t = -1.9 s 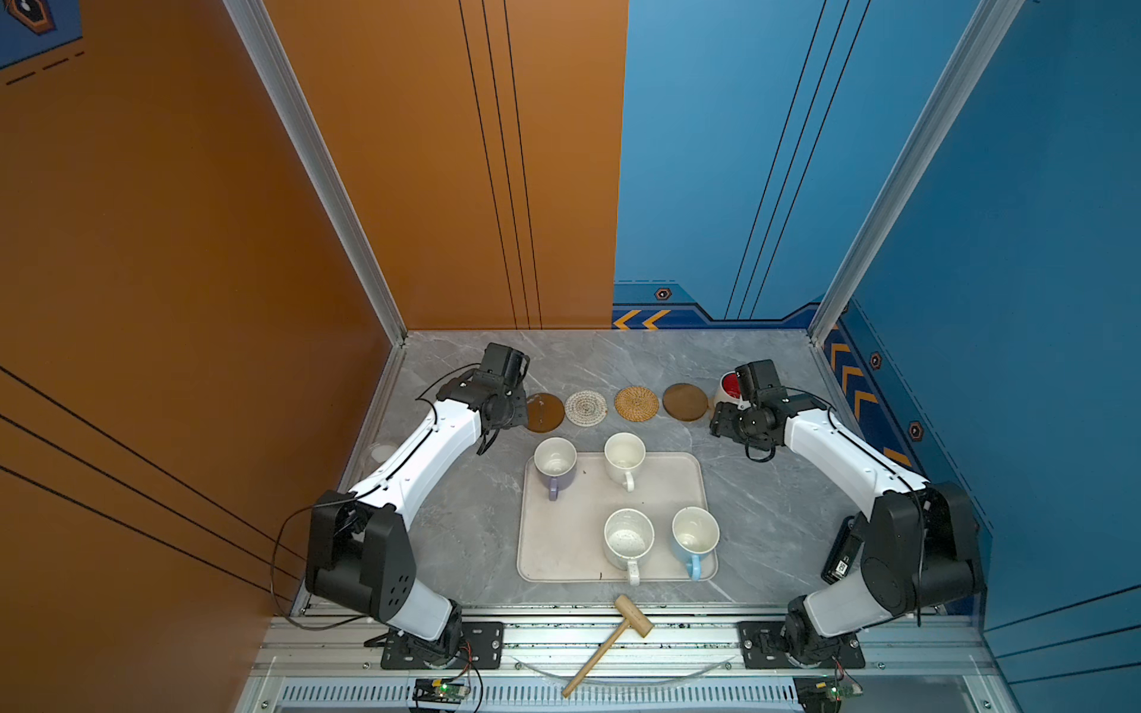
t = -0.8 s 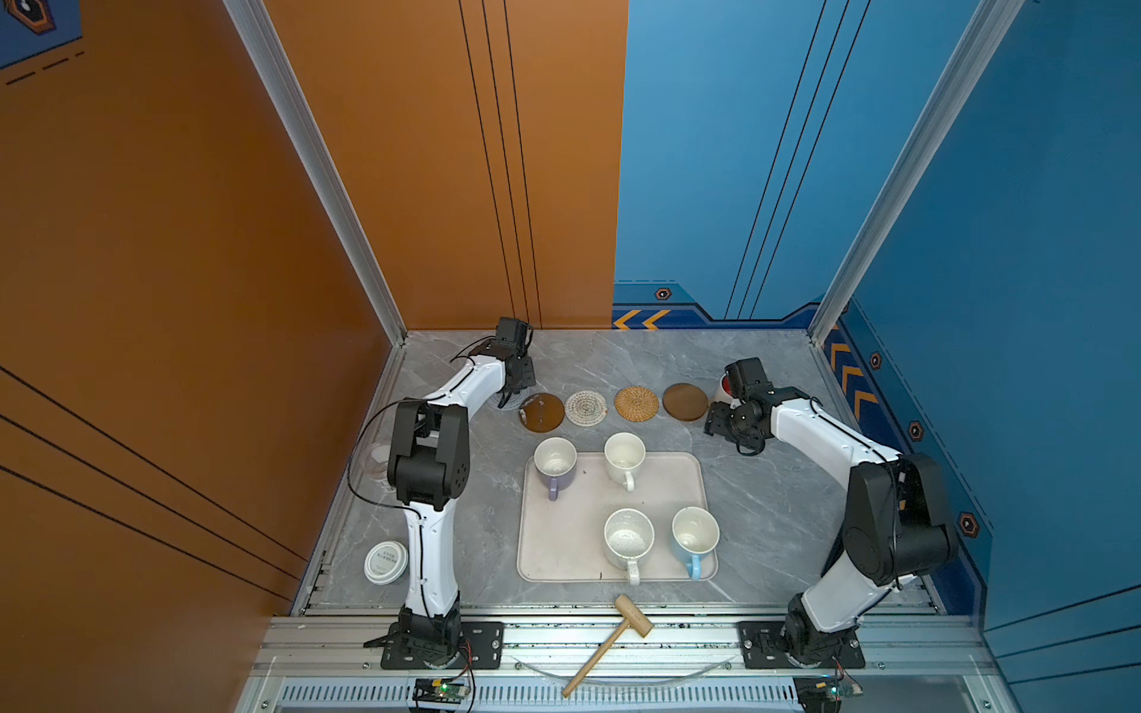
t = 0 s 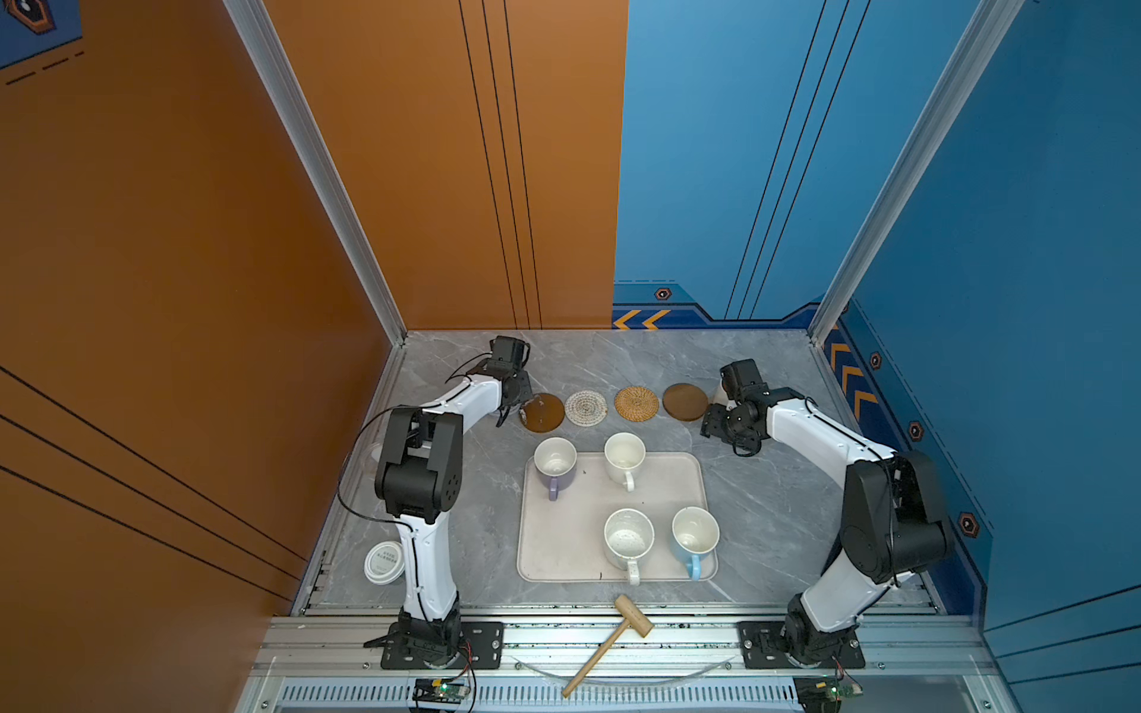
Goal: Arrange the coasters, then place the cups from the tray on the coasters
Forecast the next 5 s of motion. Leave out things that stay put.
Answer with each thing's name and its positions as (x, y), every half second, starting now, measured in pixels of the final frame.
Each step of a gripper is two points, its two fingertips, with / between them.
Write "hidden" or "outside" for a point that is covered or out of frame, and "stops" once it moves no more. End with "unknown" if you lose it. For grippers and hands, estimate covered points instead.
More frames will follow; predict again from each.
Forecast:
robot's left gripper: (508, 392)/(515, 391) (505, 399)/(511, 397) (499, 403)/(506, 401) (497, 412)/(504, 411) (497, 414)/(504, 412) (488, 411)/(510, 405) (493, 405)/(518, 400) (529, 470)/(553, 475) (531, 498)/(552, 502) (541, 498)/(561, 501) (549, 494)/(560, 495)
robot's right gripper: (704, 429)/(733, 439) (701, 430)/(730, 440) (701, 430)/(730, 440) (700, 432)/(729, 442) (700, 432)/(729, 442) (699, 432)/(728, 441) (698, 420)/(729, 429) (665, 444)/(694, 445) (631, 472)/(655, 468) (628, 477)/(653, 473) (633, 467)/(659, 464)

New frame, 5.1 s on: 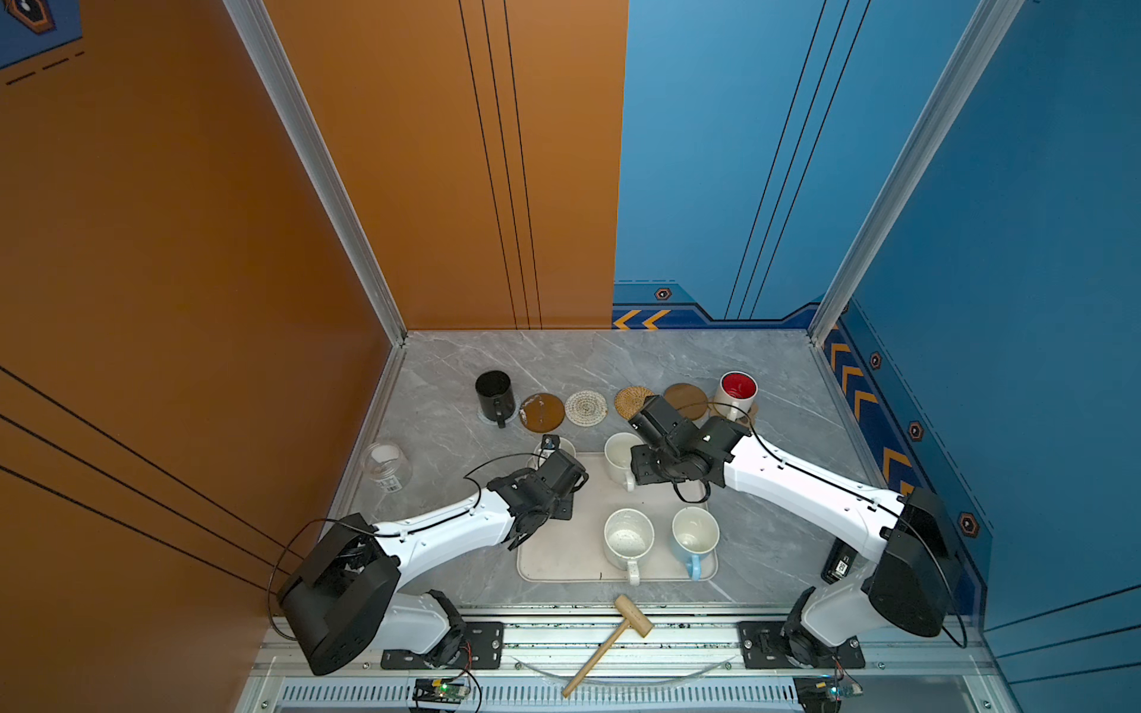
purple mug with white inside: (556, 465) (555, 456) (546, 415) (538, 389) stops
robot's left gripper: (551, 491)/(558, 492) (548, 485)/(554, 486) (536, 443)/(543, 444) (538, 414)/(544, 414) (543, 411)/(549, 411) (541, 416)/(547, 416) (540, 417)/(546, 417) (539, 412)/(550, 412) (532, 406)/(547, 405) (520, 403)/(538, 401) (516, 409)/(535, 408)
robot's right gripper: (635, 468)/(660, 465) (641, 467)/(667, 465) (648, 463)/(674, 462) (652, 459)/(678, 459) (655, 458)/(681, 458) (656, 458)/(681, 458) (656, 458)/(681, 458) (656, 458)/(681, 458) (646, 464)/(672, 463) (628, 482)/(651, 478) (626, 488)/(646, 485)

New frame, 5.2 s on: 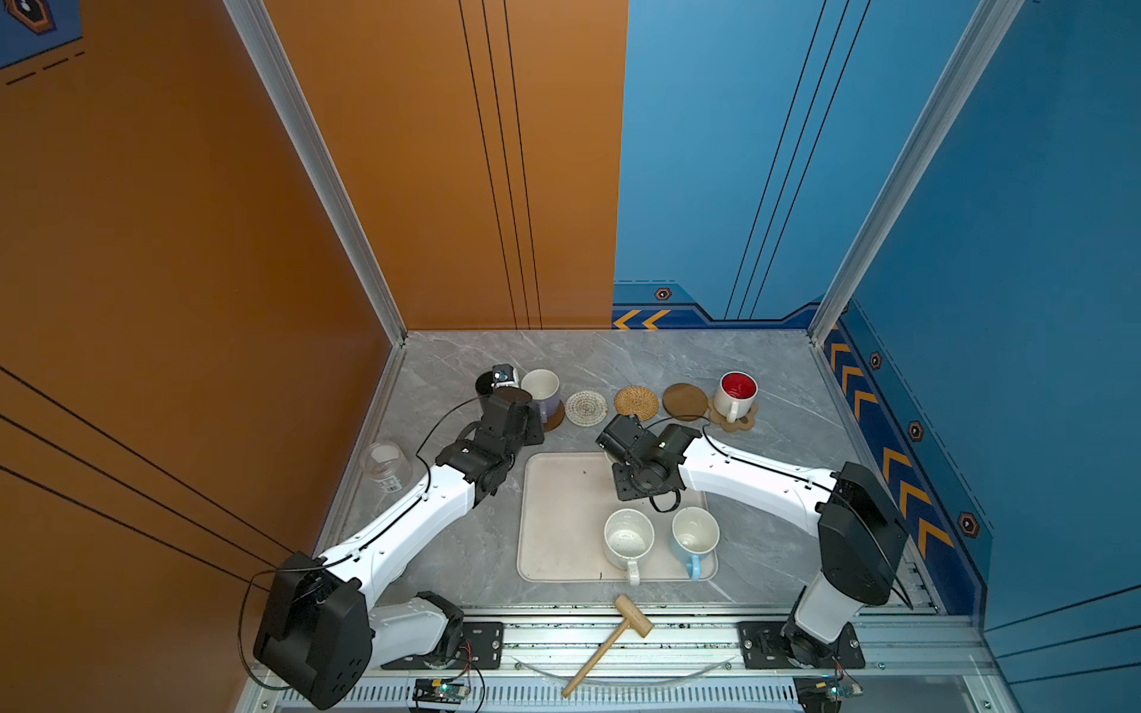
robot's right gripper: (624, 486)/(643, 483) (624, 487)/(637, 485) (628, 486)/(638, 484) (630, 483)/(634, 483) (633, 480)/(637, 480) (644, 461)/(647, 460) (687, 412)/(691, 412) (687, 407)/(690, 407) stops

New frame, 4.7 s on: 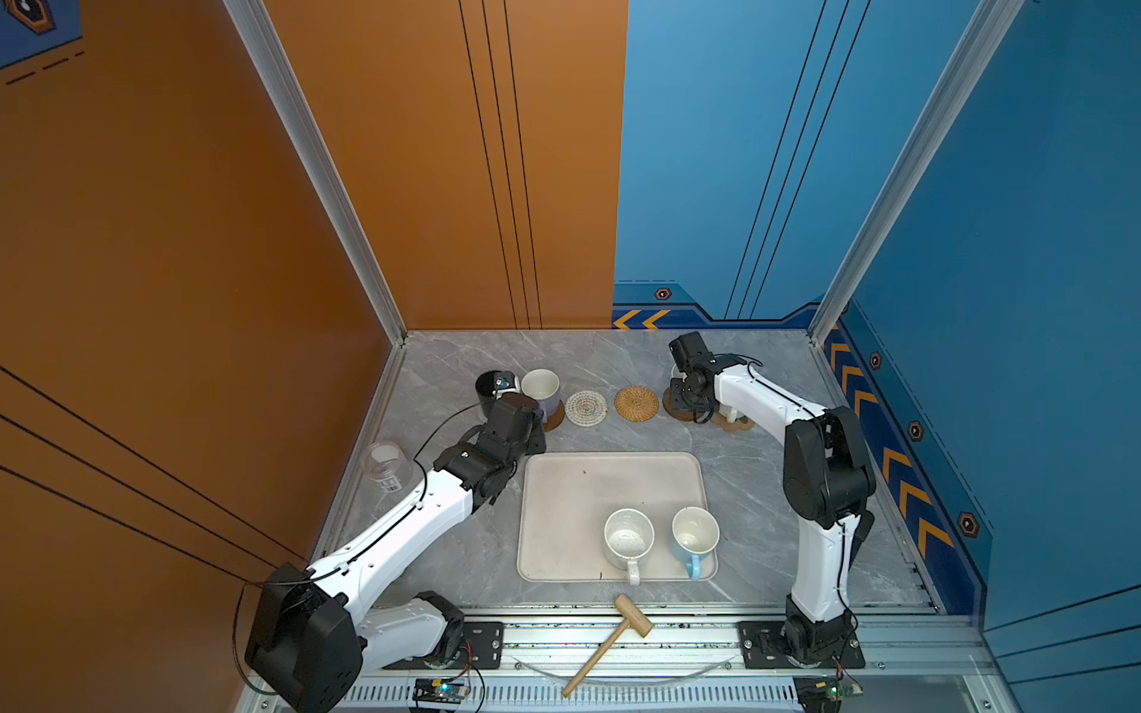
robot's right gripper: (686, 403)/(689, 403) (681, 400)/(693, 401) (676, 404)/(703, 407) (681, 407)/(714, 410) (679, 494)/(713, 493) (681, 546)/(712, 546) (692, 558)/(720, 561) (690, 563)/(715, 567) (689, 563)/(707, 567) stops

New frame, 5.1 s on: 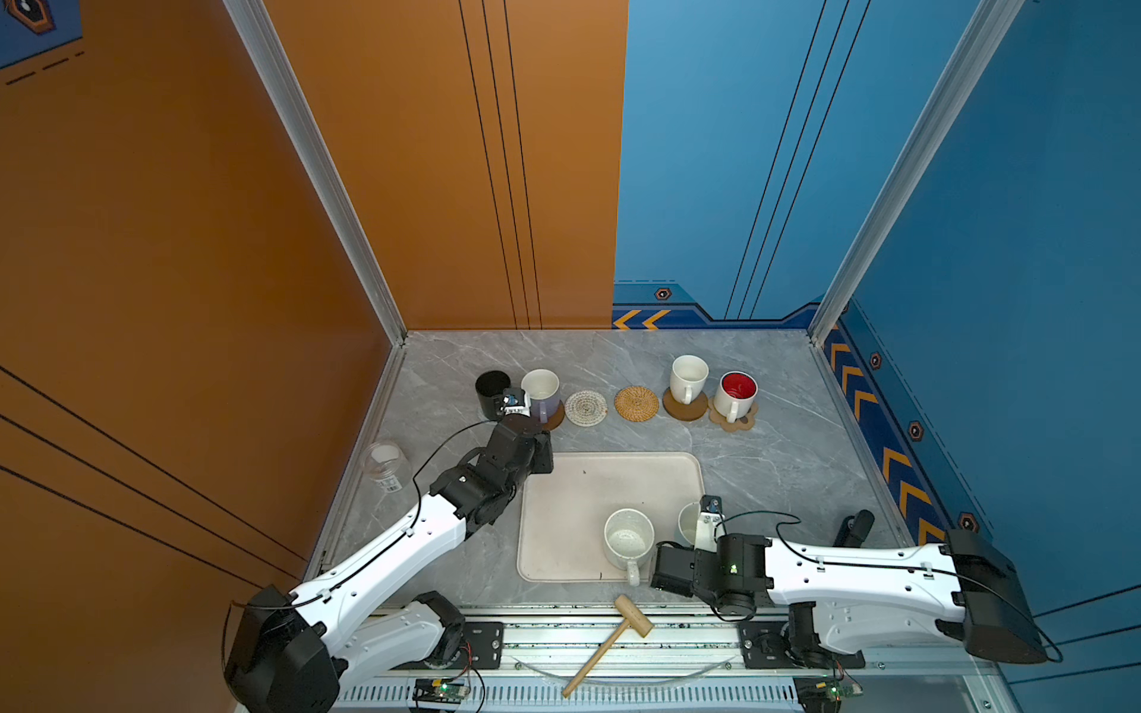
light blue mug: (699, 531) (696, 510) (687, 475) hidden hidden hidden hidden hidden hidden hidden hidden
robot's right gripper: (696, 562)/(699, 563) (692, 548)/(695, 548) (691, 501)/(694, 501) (668, 468)/(671, 468) (646, 426)/(649, 425) (640, 406)/(643, 406) (639, 402)/(642, 402) (640, 403)/(643, 403) (639, 401)/(642, 401) (640, 405)/(643, 405) (630, 404)/(649, 403)

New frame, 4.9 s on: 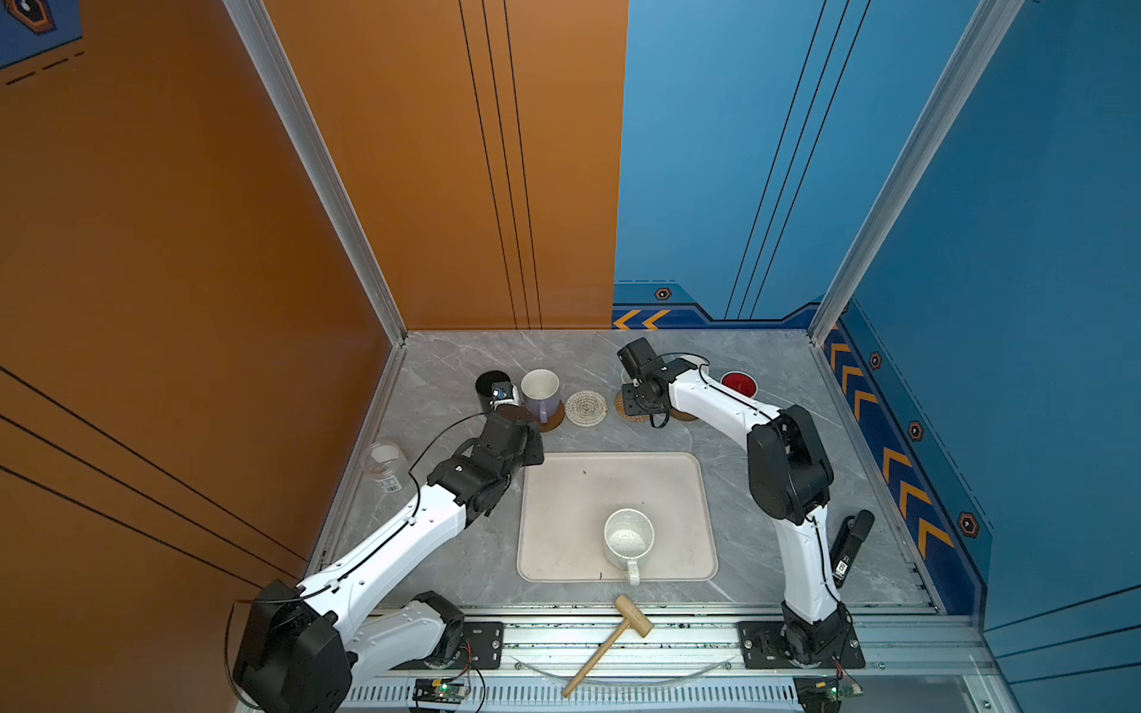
wide white mug: (629, 538) (629, 538) (629, 538) (629, 538) (629, 538) (629, 538) (629, 538) (628, 538) (624, 538) (623, 537) (612, 510)
robot's left gripper: (515, 431)/(537, 429) (514, 431)/(537, 429) (522, 438)/(548, 437) (565, 493)/(597, 510) (599, 533)/(631, 558) (621, 564)/(653, 588) (625, 573)/(655, 594) (614, 565)/(640, 578) (605, 561)/(622, 569) (607, 560)/(615, 564) (598, 535)/(606, 539)
robot's right gripper: (632, 404)/(648, 403) (627, 413)/(658, 410) (635, 416)/(670, 412) (656, 445)/(693, 440) (674, 458)/(712, 456) (685, 469)/(724, 468) (689, 474)/(728, 474) stops

